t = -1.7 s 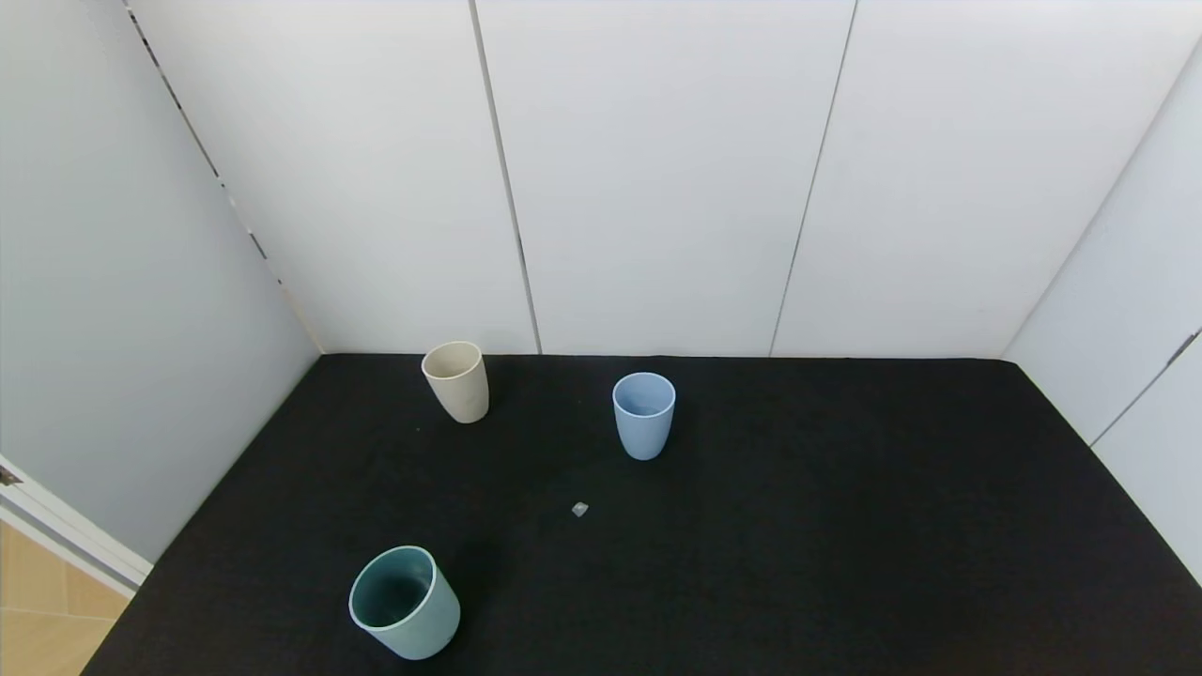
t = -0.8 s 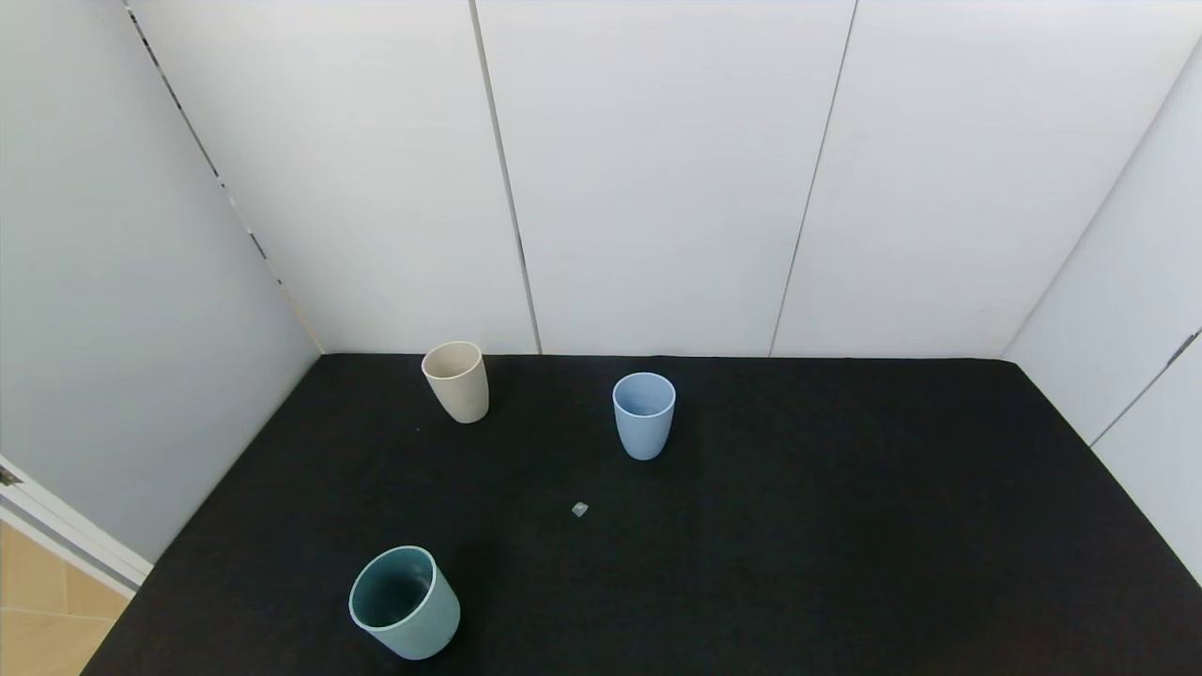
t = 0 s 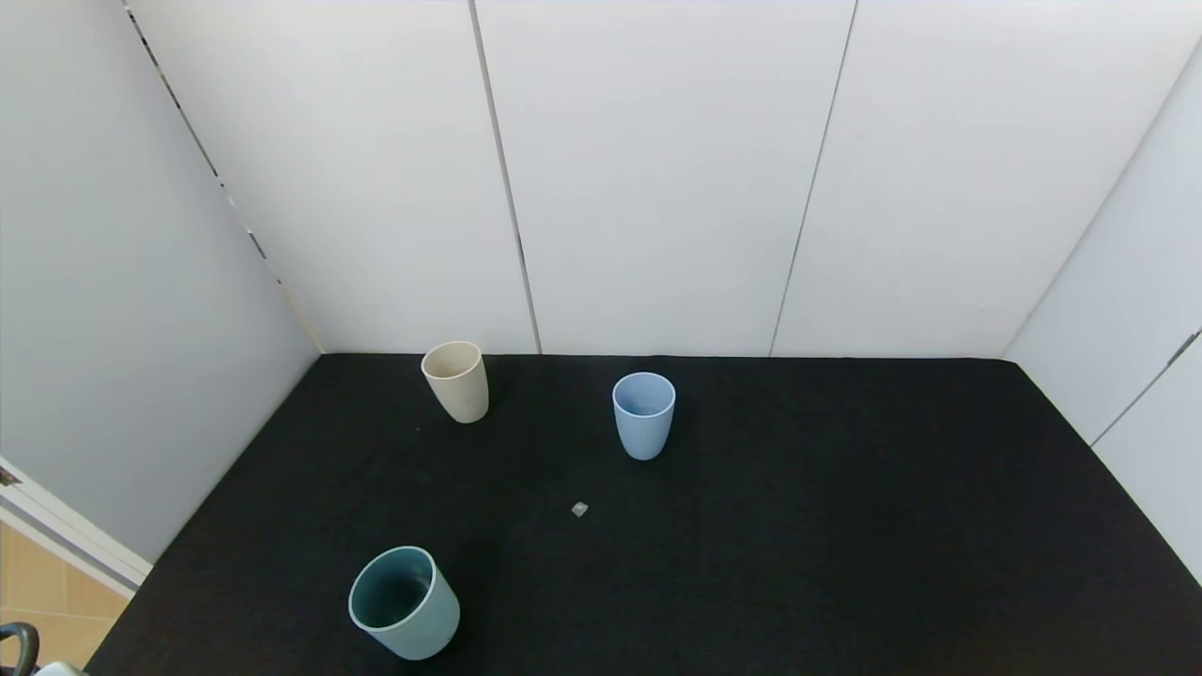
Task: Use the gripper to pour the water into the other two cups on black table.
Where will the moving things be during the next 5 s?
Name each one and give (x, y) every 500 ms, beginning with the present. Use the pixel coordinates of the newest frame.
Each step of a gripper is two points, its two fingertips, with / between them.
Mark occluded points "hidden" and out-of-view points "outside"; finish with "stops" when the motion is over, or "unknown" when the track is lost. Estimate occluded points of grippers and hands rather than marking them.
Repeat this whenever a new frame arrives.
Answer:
teal cup: (404, 603) (404, 603) (404, 603) (404, 603) (404, 603) (404, 603) (404, 603) (404, 603) (405, 601) (397, 588) (373, 552)
robot's left gripper: outside outside outside (325, 638)/(414, 674) (342, 622)/(429, 655) (361, 595)/(445, 621) (368, 585)/(451, 609) (376, 578)/(459, 602) (392, 583)/(449, 600) (386, 577)/(444, 593) (351, 536)/(410, 545)

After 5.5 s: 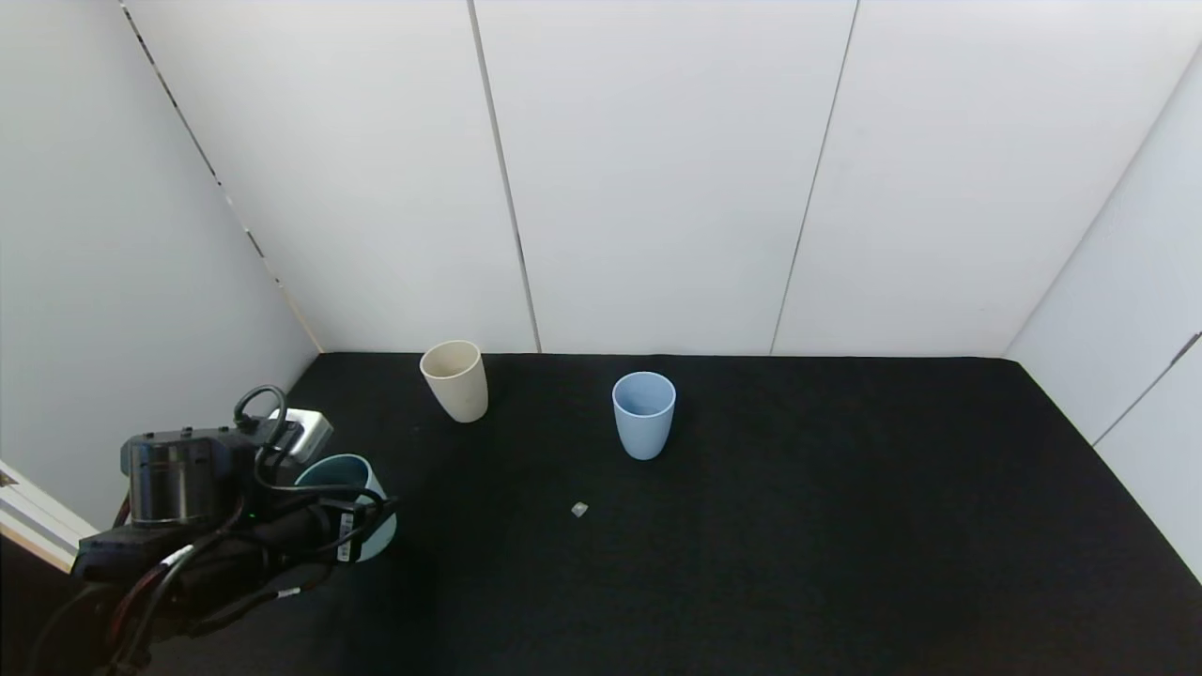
teal cup: (346, 509) (331, 445) (335, 404) (345, 378) (348, 363) (351, 348) (362, 343) (374, 338) (379, 334) (385, 331) (390, 328)
robot's left gripper: (325, 496)/(384, 503) (305, 427)/(363, 435) (317, 394)/(371, 403) (322, 366)/(373, 380) (326, 337)/(373, 360) (339, 328)/(381, 359) (356, 329)/(393, 366) (361, 322)/(393, 363) (366, 313)/(392, 358) (370, 308)/(390, 356) (368, 303)/(382, 353)

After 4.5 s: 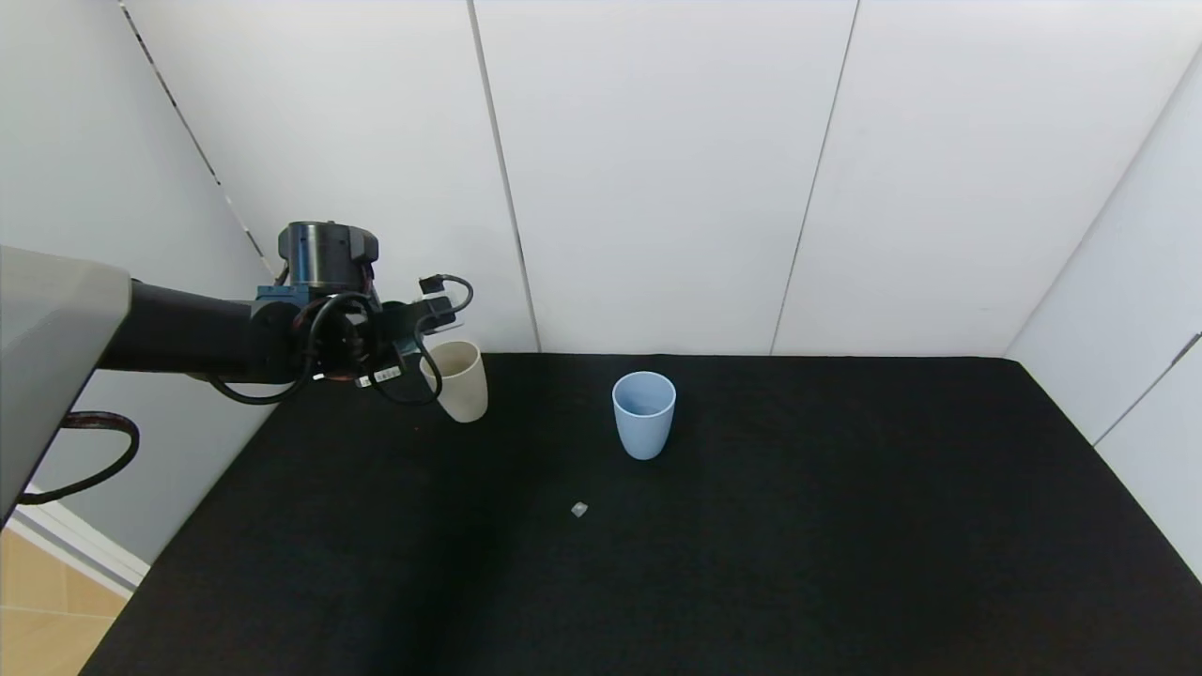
teal cup: (385, 330) (390, 328) (396, 326) (396, 323) (393, 321) (457, 320) (516, 331) (571, 349) (584, 351) stops
robot's left gripper: (369, 308)/(389, 356) (368, 303)/(382, 353) (368, 298)/(382, 347) (367, 301)/(388, 348) (370, 299)/(406, 340) (445, 288)/(483, 331) (519, 298)/(558, 341) (557, 320)/(589, 366) (566, 313)/(586, 364) (577, 297)/(591, 349) (579, 300)/(589, 350)

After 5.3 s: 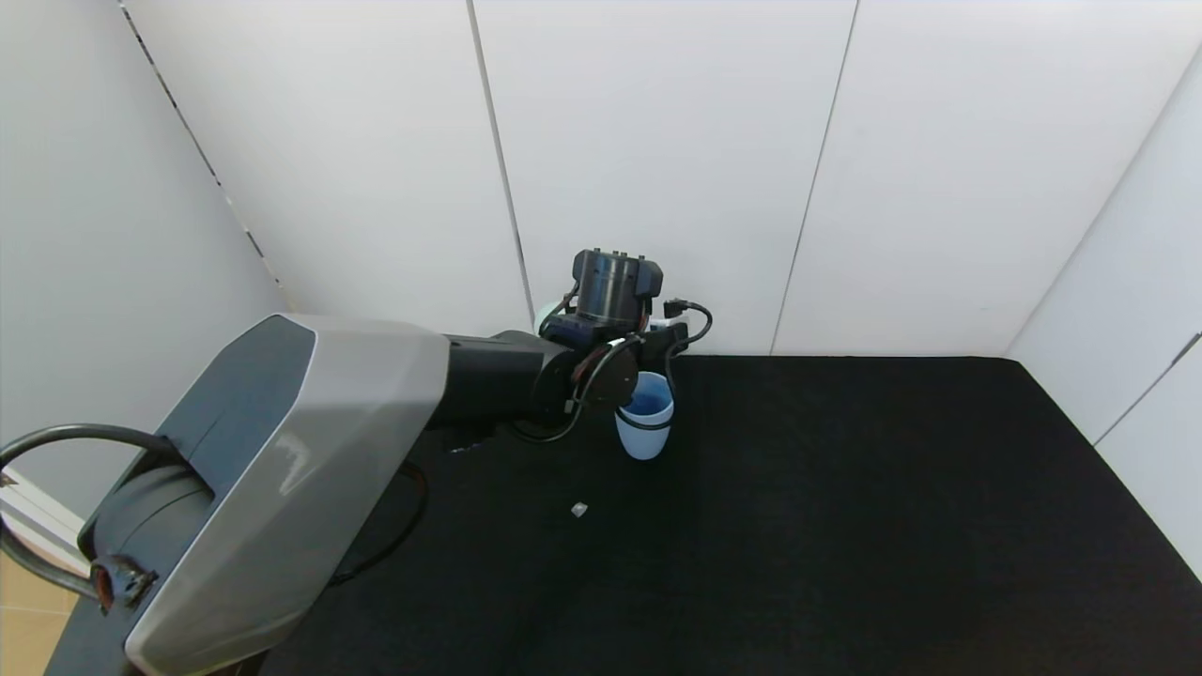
teal cup: (590, 340) (590, 336) (594, 329) (594, 324) (587, 322) (562, 335) (537, 357) (512, 378) (493, 403) (492, 434) (490, 466)
robot's left gripper: (582, 299)/(589, 349) (585, 299)/(586, 349) (595, 286)/(591, 338) (596, 282)/(592, 335) (585, 284)/(593, 334) (536, 284)/(563, 330) (479, 281)/(525, 317) (464, 323)/(522, 339) (471, 389)/(529, 397) (466, 427)/(521, 434) (468, 455)/(521, 462)

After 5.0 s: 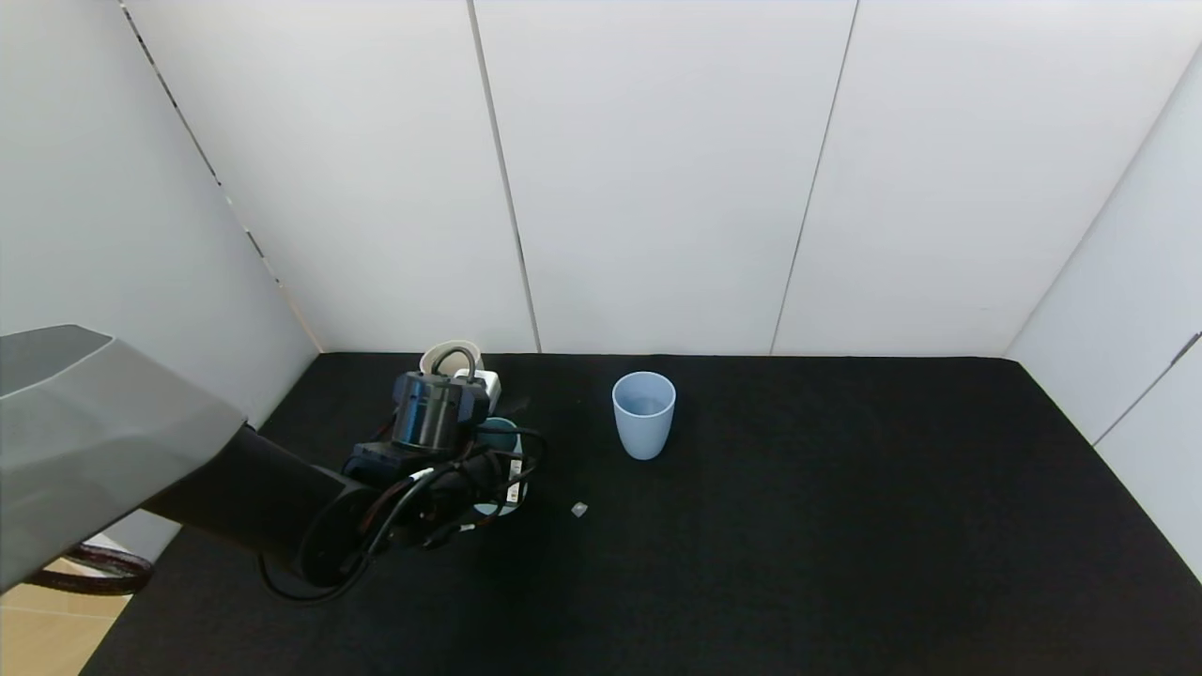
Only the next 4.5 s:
robot's left gripper: (468, 455)/(521, 462) (468, 458)/(529, 466) (462, 456)/(533, 466) (434, 425)/(515, 436) (347, 396)/(450, 407) (193, 436)/(325, 445) outside/(144, 585) outside outside outside

